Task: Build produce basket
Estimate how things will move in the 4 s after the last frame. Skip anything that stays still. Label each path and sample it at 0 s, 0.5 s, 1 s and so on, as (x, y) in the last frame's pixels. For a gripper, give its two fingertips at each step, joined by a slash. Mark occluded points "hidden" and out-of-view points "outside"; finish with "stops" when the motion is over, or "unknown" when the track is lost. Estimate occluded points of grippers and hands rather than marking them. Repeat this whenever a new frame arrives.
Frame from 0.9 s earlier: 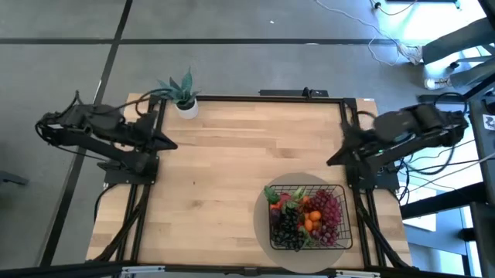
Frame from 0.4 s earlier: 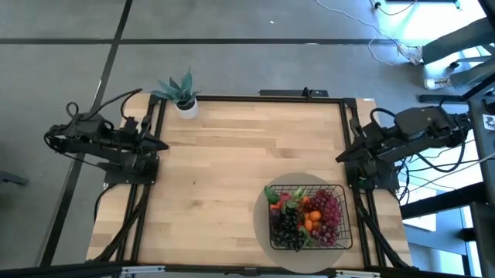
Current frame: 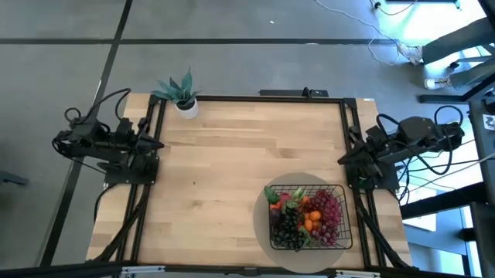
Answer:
robot's left gripper: (165, 146)/(165, 146) (168, 147)/(168, 147) (179, 152)/(179, 152) (191, 161)/(191, 161) (196, 164)/(196, 164) stops
robot's right gripper: (338, 163)/(338, 163) (337, 166)/(337, 166) (338, 165)/(338, 165) (325, 173)/(325, 173) (318, 179)/(318, 179) stops

